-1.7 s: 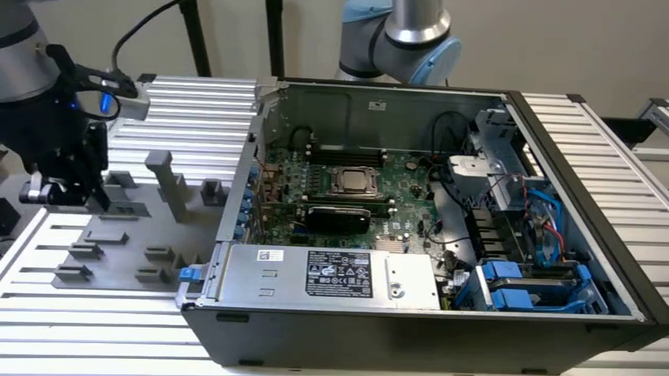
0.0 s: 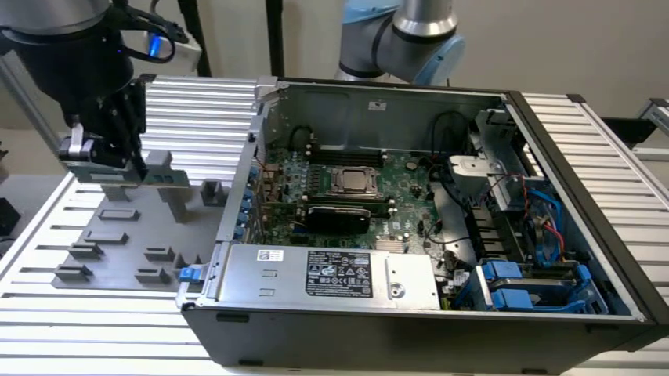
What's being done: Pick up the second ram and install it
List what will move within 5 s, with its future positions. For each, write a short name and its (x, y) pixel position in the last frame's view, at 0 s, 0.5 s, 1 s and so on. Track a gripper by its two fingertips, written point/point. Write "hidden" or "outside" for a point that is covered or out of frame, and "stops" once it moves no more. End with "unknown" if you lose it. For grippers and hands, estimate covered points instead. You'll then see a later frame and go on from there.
green RAM stick: (130, 176) (148, 169) (166, 162) (184, 154) (205, 148) (226, 146) (246, 145) (267, 144) (287, 144) (305, 144) (322, 143)
gripper: (138, 177)/(138, 177) (154, 168)/(154, 168) (171, 159)/(171, 159) (192, 154)/(192, 154) (214, 149)/(214, 149) (235, 147)/(235, 147) (255, 146)/(255, 146) (275, 145)/(275, 145) (295, 145)/(295, 145) (313, 146)/(313, 146) (332, 146)/(332, 146)

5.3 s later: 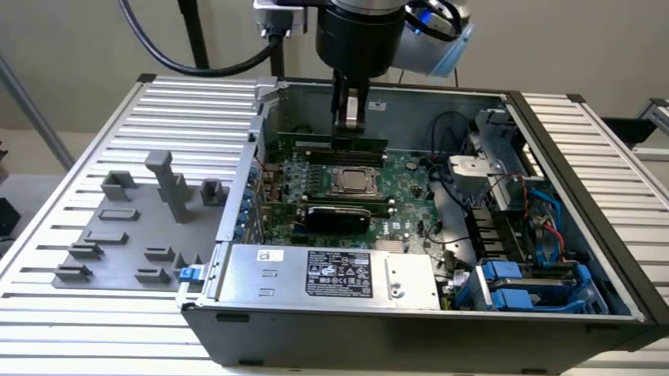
green RAM stick: (332, 143) (337, 140) (341, 137) (345, 135) (347, 136) (349, 137) (351, 138) (352, 139) (352, 139) (352, 142) (352, 146)
gripper: (340, 145)/(340, 145) (346, 141)/(346, 141) (350, 137)/(350, 137) (351, 134)/(351, 134) (353, 134)/(353, 134) (355, 137)/(355, 137) (358, 140)/(358, 140) stops

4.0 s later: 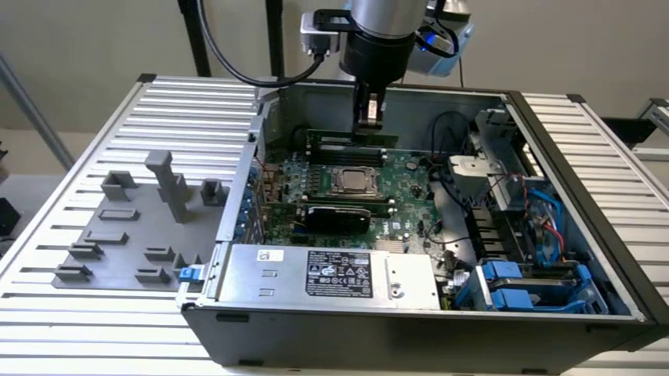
green RAM stick: (352, 139) (352, 142) (352, 146) (352, 149) (351, 152) (351, 156) (351, 161) (351, 166) (350, 170) (350, 176) (350, 181)
gripper: (358, 140)/(358, 140) (358, 140)/(358, 140) (358, 144)/(358, 144) (358, 149)/(358, 149) (357, 153)/(357, 153) (357, 157)/(357, 157) (356, 161)/(356, 161) (356, 166)/(356, 166) (357, 170)/(357, 170) (357, 176)/(357, 176) (356, 180)/(356, 180)

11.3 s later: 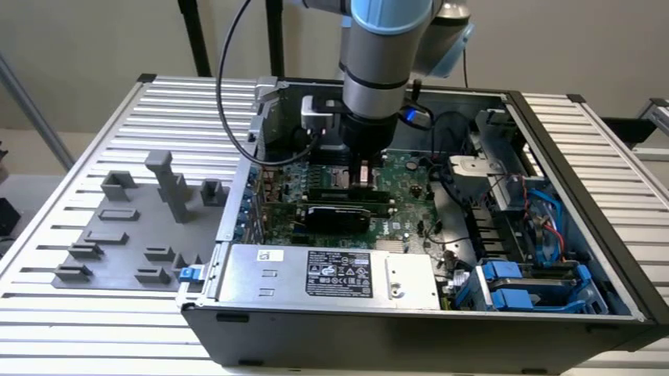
gripper: (354, 195)/(354, 195) (354, 196)/(354, 196) (354, 196)/(354, 196) (354, 172)/(356, 211) (355, 167)/(357, 207) (353, 187)/(353, 189) stops

